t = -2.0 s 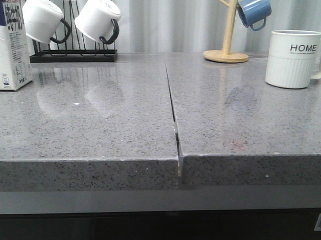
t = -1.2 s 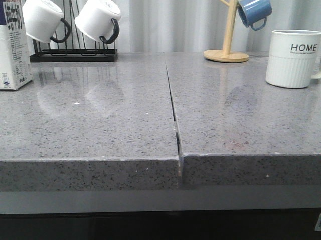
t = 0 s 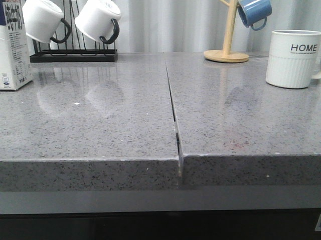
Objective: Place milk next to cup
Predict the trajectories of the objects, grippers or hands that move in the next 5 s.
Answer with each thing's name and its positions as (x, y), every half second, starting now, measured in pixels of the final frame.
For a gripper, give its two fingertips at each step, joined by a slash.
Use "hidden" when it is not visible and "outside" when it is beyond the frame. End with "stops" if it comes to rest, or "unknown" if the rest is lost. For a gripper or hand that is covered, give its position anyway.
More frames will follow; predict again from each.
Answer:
white HOME mug: (295, 59) (295, 59) (295, 59) (296, 59) (298, 58) (273, 43) (217, 39) (177, 53) (174, 64) stops
robot's right gripper: outside outside outside outside outside (311, 43)/(313, 43) (236, 38)/(238, 38) (198, 58)/(200, 58) (192, 64)/(204, 64) (200, 59)/(216, 60) (262, 25)/(262, 25)

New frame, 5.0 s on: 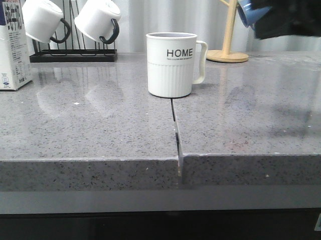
white and blue milk carton: (5, 43) (5, 43) (5, 43) (5, 43) (5, 43) (5, 43) (5, 43) (5, 43) (5, 42) (3, 41) (14, 22)
robot's left gripper: outside outside outside outside outside outside outside outside/(3, 19) outside/(24, 25) outside/(24, 33) (5, 8)/(33, 3)
robot's right gripper: (260, 26)/(260, 26) outside outside outside stops

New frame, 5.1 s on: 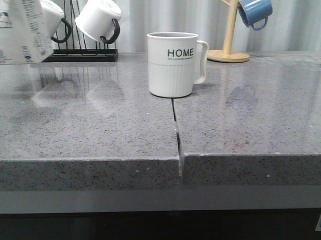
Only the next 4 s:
white and blue milk carton: (17, 17) (67, 23) (92, 34) (111, 46) (115, 47) stops
robot's left gripper: (15, 4)/outside (71, 9)/(99, 2) (119, 23)/(146, 15) (124, 36)/(151, 29) (124, 42)/(166, 31) (97, 35)/(144, 24) outside outside outside

